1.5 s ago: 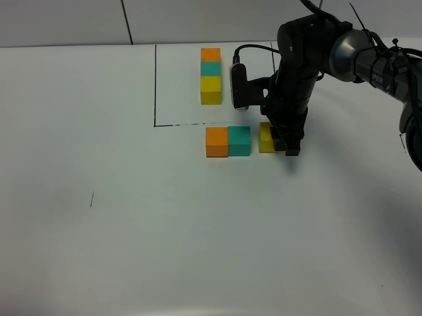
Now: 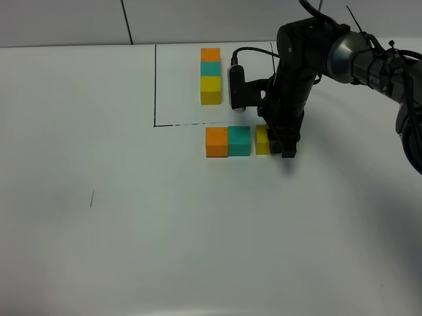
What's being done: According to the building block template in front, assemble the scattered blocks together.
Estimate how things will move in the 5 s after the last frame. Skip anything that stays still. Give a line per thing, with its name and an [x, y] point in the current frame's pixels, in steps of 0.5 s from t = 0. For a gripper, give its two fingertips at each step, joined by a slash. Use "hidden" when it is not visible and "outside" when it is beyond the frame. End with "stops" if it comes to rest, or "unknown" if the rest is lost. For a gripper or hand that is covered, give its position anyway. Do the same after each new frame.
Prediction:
black gripper: [288, 156]/[285, 143] [286, 156]/[283, 143] [283, 157]/[281, 143] [282, 157]/[280, 144] [282, 157]/[280, 144] [282, 157]/[280, 144] [276, 163]/[280, 142] [311, 142]/[309, 118] [379, 172]/[367, 148] [405, 203]/[388, 176] [341, 180]/[330, 150]

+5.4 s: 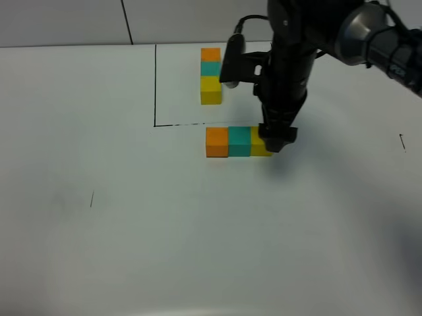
yellow block: [262, 141] [262, 141] [262, 141] [262, 141] [262, 141] [257, 140] [252, 139] [242, 144] [233, 155] [225, 176] [225, 185]
teal block: [239, 142] [239, 142] hidden hidden [239, 142] [239, 133] [239, 125] [238, 126] [232, 136] [222, 156] [222, 165]
orange block: [217, 142] [217, 142] [217, 142] [217, 142] [217, 142] [222, 127] [227, 111] hidden hidden hidden hidden
black gripper: [274, 151]/[271, 120] [243, 160]/[244, 127] [238, 166]/[239, 132] [239, 163]/[240, 134] [245, 159]/[244, 136] [238, 146]/[249, 129] [231, 132]/[255, 122] [225, 132]/[253, 129] [218, 143]/[246, 143] [208, 164]/[236, 162] [208, 173]/[237, 170]

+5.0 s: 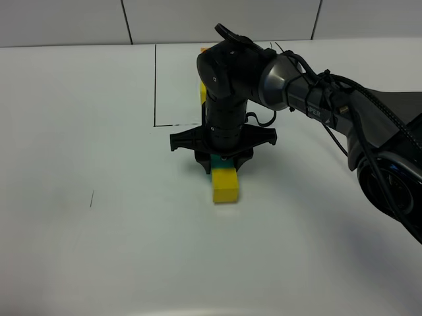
black gripper: [208, 174]/[237, 171] [208, 174]/[237, 170] [199, 172]/[244, 166] [193, 161]/[254, 153] [216, 140]/[278, 132] [284, 109]/[348, 106] [346, 112]/[413, 118] [357, 108]/[421, 115] outside outside outside

